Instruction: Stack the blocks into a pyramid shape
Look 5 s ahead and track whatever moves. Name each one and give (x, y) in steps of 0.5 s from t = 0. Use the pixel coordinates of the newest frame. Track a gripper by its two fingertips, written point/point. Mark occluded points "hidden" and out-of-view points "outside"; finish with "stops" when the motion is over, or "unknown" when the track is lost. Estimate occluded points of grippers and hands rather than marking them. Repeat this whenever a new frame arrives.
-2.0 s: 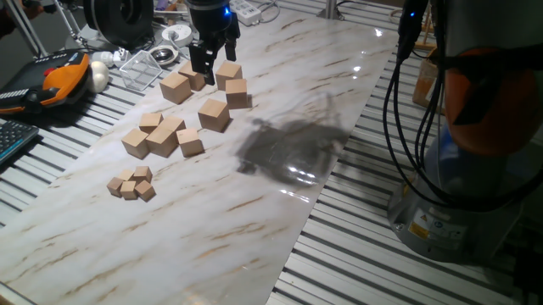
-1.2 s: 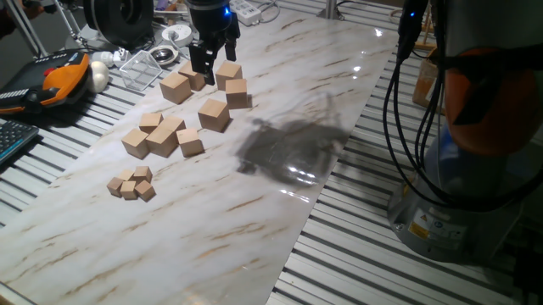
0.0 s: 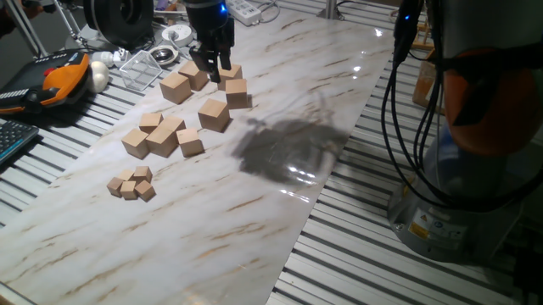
gripper: (216, 79)/(226, 68) (220, 76)/(222, 73) (221, 76)/(221, 76) (221, 76)/(221, 76) (221, 77)/(221, 77) (220, 76)/(220, 76) (220, 77)/(220, 77) (224, 77)/(224, 77) (231, 73)/(231, 73) (241, 77)/(241, 77) (244, 82)/(244, 82)

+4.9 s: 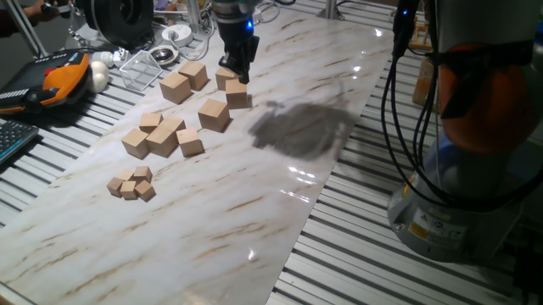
gripper: (244, 81)/(244, 81) (244, 82)/(244, 82) (244, 82)/(244, 82) (246, 81)/(246, 81) (245, 74)/(245, 74) (247, 70)/(247, 70) (245, 68)/(245, 68) (242, 67)/(242, 67) (242, 70)/(242, 70) stops

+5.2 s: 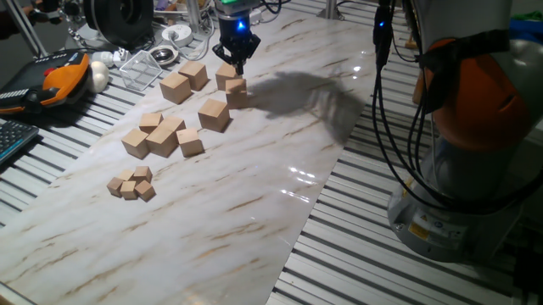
gripper: (239, 72)/(239, 72) (238, 72)/(238, 72) (239, 72)/(239, 72) (239, 72)/(239, 72) (237, 77)/(237, 77) (231, 80)/(240, 78) (224, 80)/(246, 76) (223, 80)/(247, 78) (223, 84)/(247, 82) stops

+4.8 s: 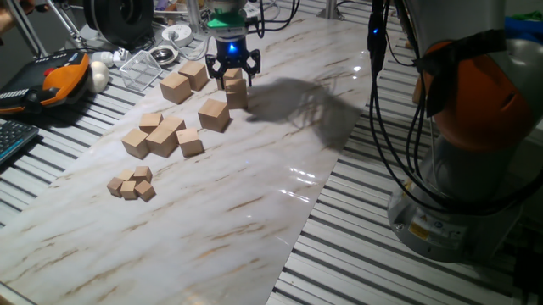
wooden cube: (237, 94) (237, 94) (237, 94) (237, 94) (237, 94) (238, 94) (233, 95) (230, 99) (228, 101) stops
gripper: (223, 86)/(247, 84) (219, 85)/(250, 83) (220, 87)/(250, 85) (221, 91)/(251, 89) (225, 92)/(249, 91) (227, 92)/(246, 92) (224, 89)/(243, 91) (222, 89)/(240, 93) (219, 91)/(236, 96) (215, 93)/(232, 99) (215, 95)/(233, 100)

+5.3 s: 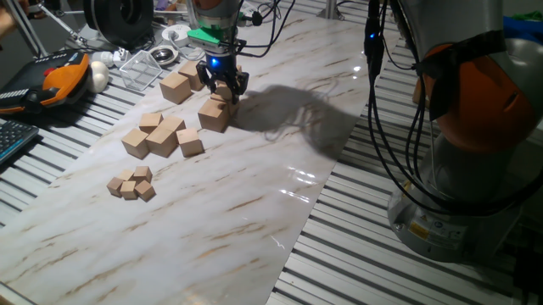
gripper: (215, 96)/(233, 101) (215, 97)/(233, 102) (215, 97)/(233, 103) (215, 97)/(233, 103) (214, 97)/(235, 104) (210, 89)/(238, 97) (213, 74)/(242, 81) (218, 68)/(247, 75) (221, 63)/(249, 70) stops

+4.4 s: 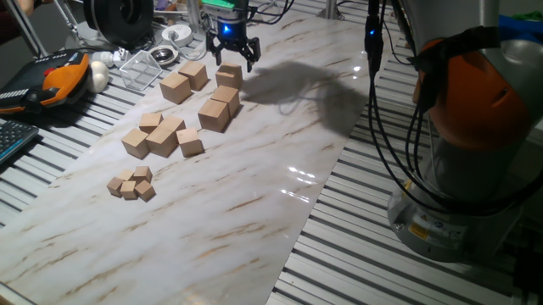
gripper: (220, 63)/(247, 70) (219, 63)/(247, 69) (219, 63)/(247, 69) (218, 64)/(246, 70) (215, 64)/(242, 71) (214, 66)/(241, 72) (214, 68)/(241, 74) (216, 70)/(242, 77) (219, 74)/(241, 79) (223, 74)/(240, 78) (225, 77)/(242, 82)

